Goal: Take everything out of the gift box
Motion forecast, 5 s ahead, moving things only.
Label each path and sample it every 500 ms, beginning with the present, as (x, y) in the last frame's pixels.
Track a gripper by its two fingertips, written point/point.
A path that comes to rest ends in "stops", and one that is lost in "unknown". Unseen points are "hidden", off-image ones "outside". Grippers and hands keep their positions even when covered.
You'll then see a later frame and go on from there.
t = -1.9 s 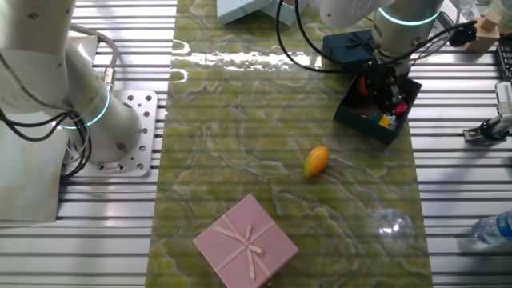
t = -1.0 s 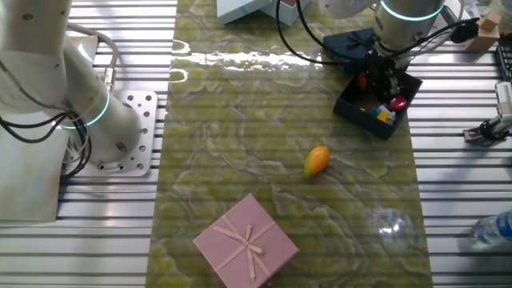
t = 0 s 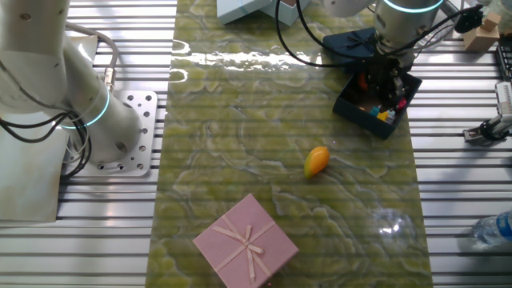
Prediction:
gripper: (372, 98)/(381, 111) (368, 98)/(382, 116) (368, 101)/(380, 119) (370, 107)/(379, 118) (370, 105)/(379, 115) (371, 106)/(380, 116) (370, 108)/(380, 119) (370, 108)/(379, 119) (370, 102)/(378, 114) (370, 101)/(378, 113) (370, 98)/(379, 110)

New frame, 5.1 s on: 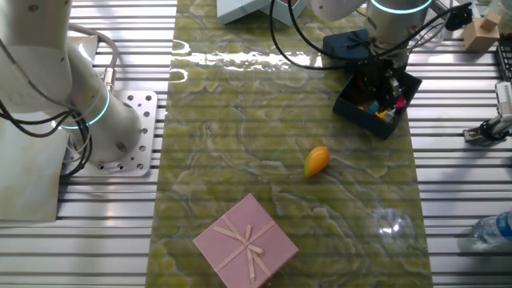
gripper: (371, 100)/(380, 111) (368, 101)/(384, 117) (368, 101)/(385, 117) (367, 101)/(389, 121) (367, 101)/(388, 121) (369, 103)/(385, 118) (368, 100)/(383, 116) (367, 93)/(381, 109) (373, 100)/(385, 112) (372, 98)/(382, 109) (373, 94)/(381, 106)

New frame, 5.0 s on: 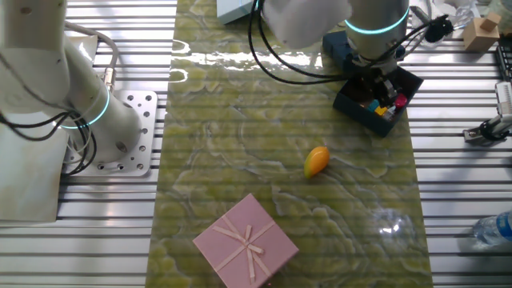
gripper: (373, 94)/(382, 106) (376, 100)/(380, 106) (375, 97)/(379, 104) (376, 96)/(380, 102) (375, 92)/(381, 106) (375, 95)/(378, 104) (377, 95)/(378, 103) (383, 91)/(381, 105) (387, 96)/(385, 110) stops

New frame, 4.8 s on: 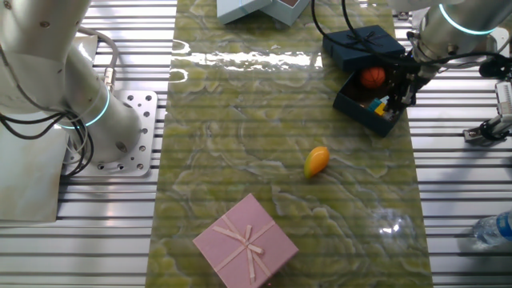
gripper: (389, 96)/(387, 109) (389, 96)/(386, 109) (388, 96)/(386, 110) (384, 98)/(382, 111) (381, 98)/(379, 112) (381, 96)/(378, 110) (380, 97)/(378, 110) (379, 101)/(377, 114) (376, 103)/(374, 117) (375, 104)/(373, 115) (379, 104)/(379, 111)

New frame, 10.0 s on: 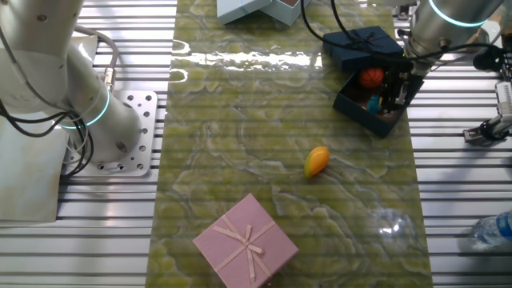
teal, yellow and gray block toy: (382, 106) (380, 102) (381, 102) (374, 104) (359, 114) (346, 121) (338, 123) (330, 125) (326, 127) stops
gripper: (381, 100)/(380, 109) (379, 94)/(378, 104) (379, 93)/(379, 104) (371, 97)/(372, 108) (355, 107)/(356, 118) (340, 114)/(341, 126) (335, 116)/(336, 127) (325, 118)/(326, 129) (323, 120)/(323, 130) stops

